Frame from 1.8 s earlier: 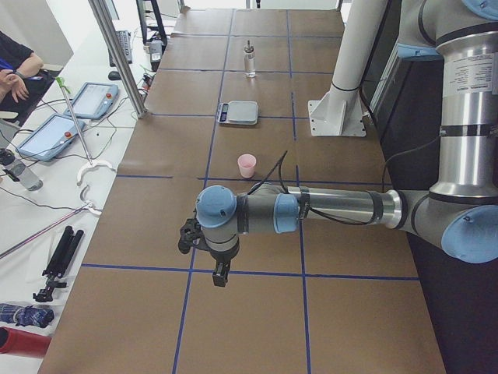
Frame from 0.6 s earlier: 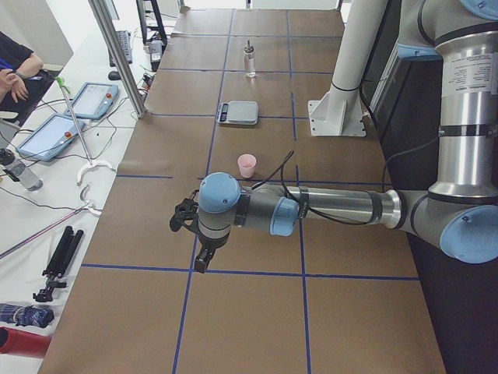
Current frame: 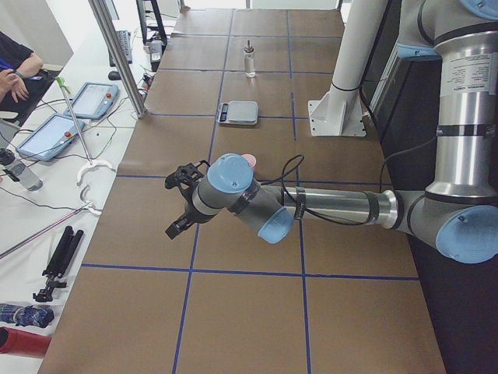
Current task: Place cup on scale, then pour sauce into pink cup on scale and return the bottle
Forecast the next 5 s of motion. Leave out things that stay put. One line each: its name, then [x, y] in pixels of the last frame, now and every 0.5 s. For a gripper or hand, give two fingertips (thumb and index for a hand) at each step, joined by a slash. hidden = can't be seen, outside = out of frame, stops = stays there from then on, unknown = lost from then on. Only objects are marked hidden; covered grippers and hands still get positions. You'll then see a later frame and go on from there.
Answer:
pink cup: [247, 165] hidden hidden hidden [247, 165] [247, 165] [246, 155] [246, 142] [243, 123] [240, 103] [239, 98]
left gripper: [170, 238]/[174, 232] [185, 215]/[188, 210] [200, 192]/[203, 188] [223, 182]/[226, 178] [243, 173]/[246, 169] [247, 171]/[249, 166] [247, 159]/[249, 155] [246, 144]/[249, 141] [243, 124]/[246, 121] [240, 104]/[243, 101] [239, 99]/[242, 96]

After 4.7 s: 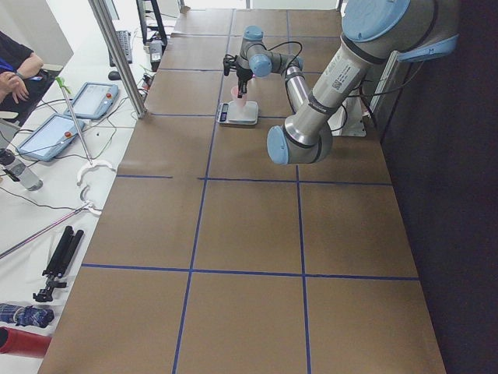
left gripper: [239, 97]/[242, 94] [240, 100]/[243, 97] [240, 103]/[244, 99] [241, 105]/[244, 102] [231, 119]/[232, 115] [219, 141]/[218, 137] [203, 181]/[200, 176] [196, 209]/[192, 204] [202, 219]/[198, 215] [213, 249]/[212, 244] [218, 264]/[219, 258]
right gripper: outside outside outside outside outside [244, 16]/[244, 12] [255, 34]/[254, 29] [260, 49]/[258, 43] [258, 57]/[256, 50] [257, 60]/[255, 53] [256, 62]/[254, 54]

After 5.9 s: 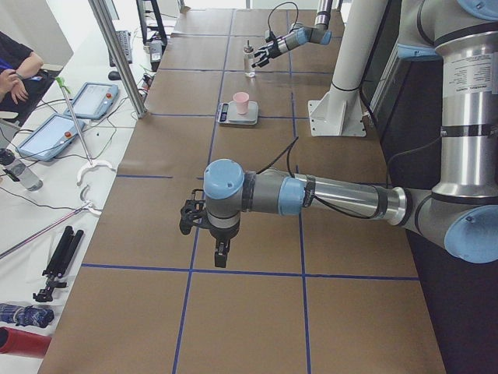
clear glass sauce bottle: [250, 61] [250, 61] [250, 61] [250, 61] [248, 58] [246, 55] [243, 52] [241, 50] [239, 48] [238, 50] [238, 52]
right gripper: [252, 66]/[251, 58] [251, 66]/[250, 57] [250, 65]/[249, 57] [248, 64]/[247, 58] [246, 61]/[245, 55] [243, 58]/[243, 53] [242, 56]/[241, 50] [240, 53]/[239, 48] [239, 52]/[238, 46] [237, 55]/[236, 48] [236, 57]/[235, 50]

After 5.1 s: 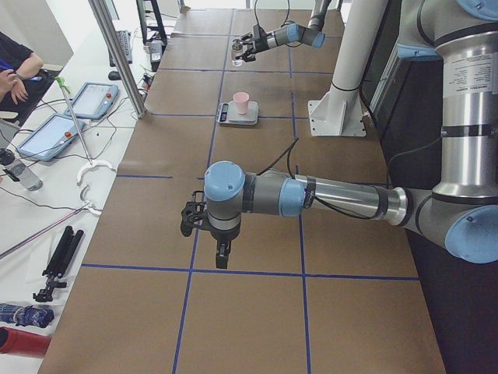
clear glass sauce bottle: [237, 52] [235, 54] [233, 57] [231, 60] [230, 65] [232, 66] stops
left gripper: [222, 269]/[223, 263] [227, 271]/[228, 265] [233, 273]/[233, 267] stops
right gripper: [236, 58]/[235, 50] [234, 60]/[233, 50] [231, 63]/[231, 51] [230, 67]/[230, 54] [229, 72]/[229, 58] [230, 74]/[231, 58] stops

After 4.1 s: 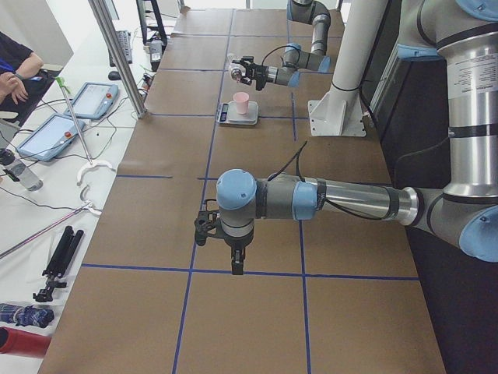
human hand on the left: [12, 74]/[18, 80] [12, 72]/[20, 78] [11, 70]/[21, 77] [16, 74]/[26, 79] [23, 71]/[33, 76] [32, 64]/[41, 70] [40, 58]/[49, 64] [42, 58]/[51, 64] [40, 61]/[48, 66] [38, 65]/[46, 68] [37, 65]/[46, 68]
human hand on the right: [12, 92]/[16, 104] [12, 92]/[16, 104] [12, 93]/[16, 104] [12, 94]/[17, 104] outside outside outside outside outside [2, 51]/[0, 57] [2, 44]/[0, 46]

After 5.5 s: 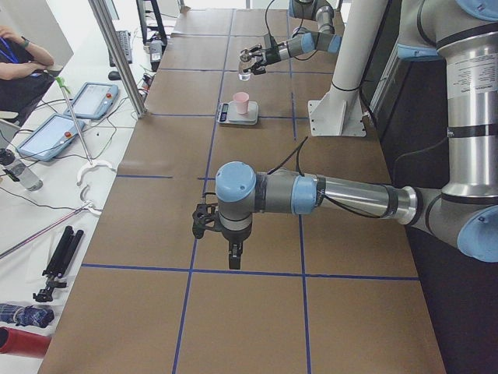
human hand on the right: [2, 34]/[0, 28] outside outside outside [2, 24]/[0, 19] stops

